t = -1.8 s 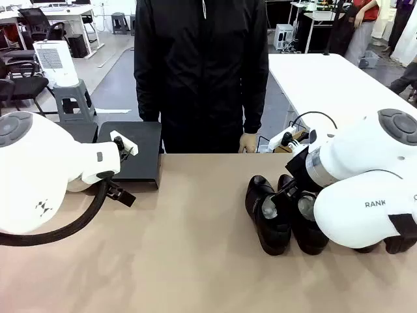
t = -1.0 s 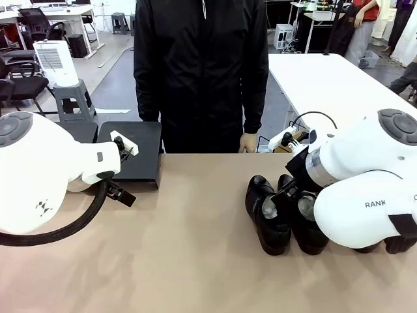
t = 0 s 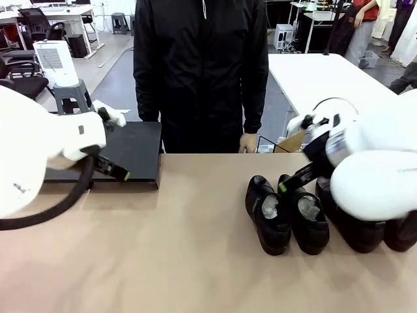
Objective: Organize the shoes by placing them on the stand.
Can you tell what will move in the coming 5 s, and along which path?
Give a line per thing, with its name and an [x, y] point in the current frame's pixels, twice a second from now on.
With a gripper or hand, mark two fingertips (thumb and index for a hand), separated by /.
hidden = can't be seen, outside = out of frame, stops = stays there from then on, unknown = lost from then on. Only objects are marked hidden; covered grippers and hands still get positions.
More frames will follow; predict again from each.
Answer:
black leather shoe: [350, 213] [350, 213] [350, 213] [350, 213] [352, 194] [316, 145] [253, 88] [238, 84] [232, 87] [229, 83] [232, 76]
hand on the left: outside outside outside outside outside outside outside outside [220, 66]/[229, 62] [218, 64]/[226, 62] [225, 57]/[233, 53]
hand on the right: [240, 153]/[248, 157] [240, 153]/[249, 157] [268, 140]/[276, 143] [323, 195]/[367, 194] [330, 180]/[361, 176] [297, 140]/[316, 142] [234, 94]/[248, 105] [223, 92]/[235, 101] [243, 86]/[235, 103] [238, 90]/[229, 101] [238, 86]/[230, 95]
robot's left gripper: [124, 174]/[98, 160] [90, 152]/[64, 148] [47, 138]/[21, 138] stops
robot's right gripper: [308, 171]/[285, 184] [375, 158]/[356, 163] outside/[415, 171] outside outside outside outside outside outside outside/[400, 134] [346, 155]/[310, 168]

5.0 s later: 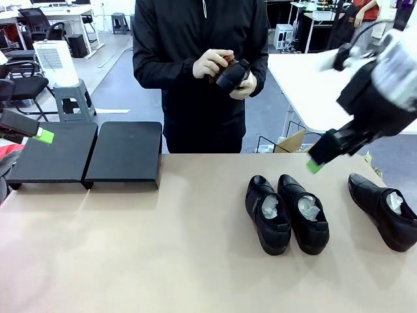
black leather shoe: [232, 76] [230, 72] [231, 72] [226, 67] [222, 63] [227, 85] [228, 96] [225, 101] [222, 106] [220, 110] [220, 110]
wooden shoe brush: [220, 67] [220, 60] [221, 61] [214, 61] [207, 62] [203, 76] [208, 99] [209, 101] [209, 104] [210, 106] [208, 110]
hand on the left: [225, 57]/[233, 53] [225, 50]/[235, 46] [226, 51]/[235, 47] [216, 51]/[222, 54] [205, 51]/[208, 62] [206, 64]/[212, 73] [214, 89]/[224, 100] [214, 92]/[223, 103] [214, 95]/[223, 106] [214, 98]/[222, 109] [212, 100]/[219, 112]
hand on the right: [238, 86]/[230, 95] [236, 82]/[227, 88] [235, 83]/[226, 89] [231, 77]/[223, 87] [227, 70]/[220, 85] [230, 78]/[231, 95] [229, 80]/[230, 102] [228, 83]/[231, 105] [227, 86]/[233, 108] stops
robot's right gripper: [346, 155]/[310, 168] [337, 174]/[300, 185] [328, 198]/[291, 207] [308, 211]/[274, 212] [302, 202]/[280, 202] [293, 209]/[273, 208] [293, 214]/[273, 214] [291, 219]/[271, 218] [289, 221]/[270, 220] [287, 220]/[275, 221] [284, 221]/[282, 221]

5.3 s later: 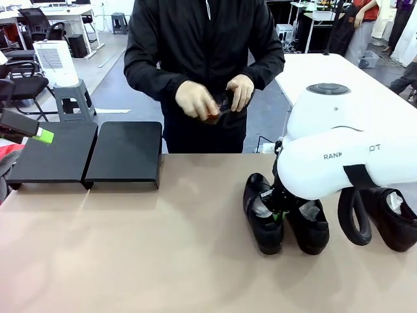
black leather shoe: [263, 214] [234, 227] [206, 239] [182, 250] stops
black leather shoe: [220, 110] [226, 99] [232, 88] [238, 79] [244, 79] [250, 80] [254, 80] [253, 76] [255, 71] [256, 75] [258, 76]
wooden shoe brush: [208, 112] [213, 98] [219, 85] [224, 73] [225, 72] [226, 70] [227, 68] [231, 64] [232, 60] [229, 65] [232, 66]
hand on the left: [210, 101]/[217, 113] [216, 88]/[221, 98] [221, 75]/[226, 82] [225, 65]/[230, 68] [226, 64]/[233, 65] [227, 62]/[236, 62] [228, 61]/[238, 59] [230, 56]/[239, 55] [231, 51]/[240, 50] [229, 55]/[238, 54] [235, 56]/[244, 53]
hand on the right: [227, 89]/[233, 110] [237, 85]/[235, 105] [246, 81]/[237, 100] [254, 77]/[238, 96] [256, 72]/[239, 94] [257, 67]/[240, 93] [258, 62]/[240, 90] [255, 58]/[235, 85] [251, 57]/[232, 77] [251, 62]/[231, 81] [254, 63]/[241, 89]
robot's left gripper: [50, 139]/[23, 139] [49, 139]/[23, 139] [49, 139]/[23, 139] [49, 139]/[23, 139] [49, 139]/[23, 139] [49, 139]/[23, 139] [49, 139]/[23, 139] [49, 139]/[23, 139] [104, 141]/[75, 146] [103, 142]/[74, 146] [178, 198]/[141, 195]
robot's right gripper: [276, 217]/[274, 217] [241, 231]/[240, 231] [206, 250]/[205, 250] [196, 258]/[194, 258] [201, 252]/[185, 250] [220, 243]/[186, 239] [219, 246]/[182, 241] [220, 245]/[184, 240] [290, 208]/[253, 201] [303, 199]/[266, 192] [387, 170]/[344, 157]

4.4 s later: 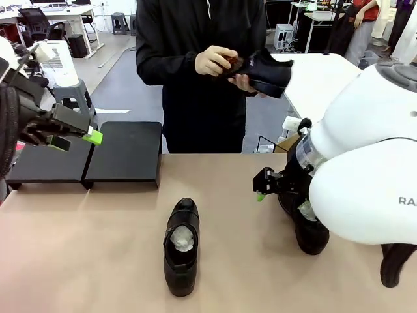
black leather shoe: [181, 247] [181, 247] [181, 247] [181, 247] [181, 247] [181, 247] [181, 247] [181, 247] [151, 220] [121, 192] [103, 177]
black leather shoe: [256, 74] [258, 76] [259, 78] [261, 79] [261, 79] [262, 80] [268, 82] [268, 77] [266, 71] [264, 65] [264, 65]
wooden shoe brush: [228, 65] [231, 66] [234, 67] [238, 67] [244, 65] [251, 64] [235, 78] [235, 75] [238, 69] [242, 63] [244, 58]
hand on the left: [228, 55]/[237, 54] [234, 55]/[243, 53] [240, 56]/[249, 53] [246, 56]/[255, 52] [253, 54]/[263, 50] [261, 52]/[270, 49] [241, 67]/[250, 67] [237, 63]/[246, 64] [240, 58]/[248, 61] [242, 53]/[251, 58] [243, 49]/[252, 53]
hand on the right: [251, 62]/[229, 80] [253, 62]/[239, 87] [256, 63]/[248, 95] [259, 63]/[256, 102] [262, 63]/[257, 102] [266, 62]/[258, 103] [266, 67]/[266, 104] [266, 65]/[259, 98] [263, 67]/[251, 92] [261, 69]/[244, 86] [261, 71]/[241, 84]
robot's left gripper: [100, 140]/[71, 145] [166, 184]/[130, 182] [207, 224]/[166, 216] [212, 230]/[170, 222] [224, 253]/[182, 252] [225, 251]/[187, 252] [222, 253]/[188, 254] [209, 254]/[194, 254] [198, 254]/[196, 254] [171, 211]/[169, 211] [129, 189]/[127, 189]
robot's right gripper: [296, 205]/[259, 198] [378, 171]/[336, 158] [372, 172]/[330, 161] stops

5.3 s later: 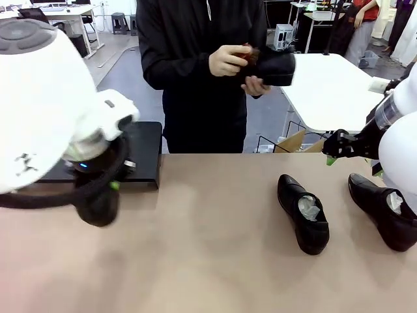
black leather shoe: [104, 177] [29, 140] [32, 138] [34, 136] [30, 135] [28, 137] [31, 139] [33, 145] stops
black leather shoe: [266, 68] [259, 80] [259, 83] [258, 85] [265, 85] [263, 83] [257, 87] [246, 96] [274, 113] [338, 188] [346, 213]
wooden shoe brush: [246, 55] [237, 64] [243, 66] [250, 68] [241, 77] [241, 82] [195, 87] [188, 100] [186, 106] [202, 113] [198, 113]
hand on the left: [241, 48]/[251, 50] [243, 50]/[252, 48] [250, 52]/[259, 50] [257, 53]/[267, 52] [243, 64]/[249, 69] [242, 71]/[245, 83] [197, 78]/[199, 91] [190, 91]/[193, 106] [188, 97]/[189, 113] [205, 104]/[203, 121] [201, 106]/[197, 121]
hand on the right: [263, 73]/[242, 86] [264, 69]/[254, 102] [266, 71]/[256, 103] [267, 74]/[258, 105] [265, 73]/[252, 101] [259, 75]/[240, 102] [251, 72]/[238, 100] [240, 72]/[226, 105] [268, 97]/[279, 99] [329, 166]/[341, 170] [345, 188]/[362, 196]
robot's left gripper: [115, 184]/[113, 184] [39, 143]/[38, 142] [42, 137]/[40, 137] [45, 142]/[43, 142] [40, 136]/[38, 136] [35, 143]/[33, 143] [39, 145]/[37, 144] [44, 147]/[29, 144] [41, 132]/[8, 126] [47, 140]/[12, 133] [63, 142]/[29, 137]
robot's right gripper: [372, 172]/[330, 161] [372, 172]/[330, 161] [372, 172]/[330, 161] [372, 172]/[330, 161] [372, 172]/[330, 161] [372, 172]/[330, 161] [372, 172]/[330, 161] [372, 172]/[330, 161] [372, 172]/[330, 161] [372, 172]/[330, 161] [382, 174]/[336, 164]

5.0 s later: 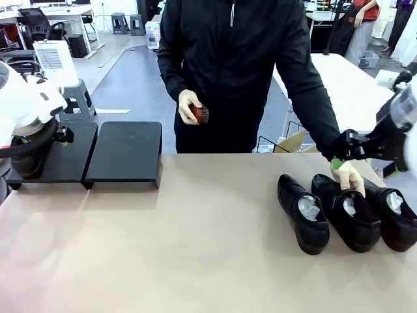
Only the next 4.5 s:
black leather shoe: [385, 212] [385, 212] [385, 212] [385, 212] [385, 212] [385, 212] [385, 212] hidden [250, 87] [240, 81]
wooden shoe brush: [198, 113] [197, 113] [188, 108] [181, 104] [180, 105] [195, 109] [187, 112] [188, 114] [188, 110] [179, 107]
hand on the left: [201, 106]/[197, 121] [199, 106]/[196, 122] [190, 101]/[190, 117] [182, 97]/[186, 113] [181, 98]/[184, 113] [197, 100]/[197, 117] [189, 106]/[183, 121] [190, 107]/[187, 122] [190, 102]/[190, 118] [181, 99]/[183, 114]
hand on the right: [345, 188]/[362, 196] [345, 190]/[367, 198] [282, 164]/[294, 169] [231, 145]/[235, 148] [235, 146]/[238, 150] outside [371, 189]/[409, 198] outside [250, 73]/[231, 102] [237, 68]/[222, 96]
robot's left gripper: [63, 142]/[29, 137] [53, 153]/[16, 150] stops
robot's right gripper: [382, 174]/[336, 164] [389, 241]/[334, 238] [394, 247]/[337, 244] [351, 210]/[303, 211] [334, 193]/[291, 195] [316, 199]/[279, 204] [336, 221]/[292, 226] [354, 239]/[306, 242] [352, 240]/[304, 242] [335, 226]/[292, 226]

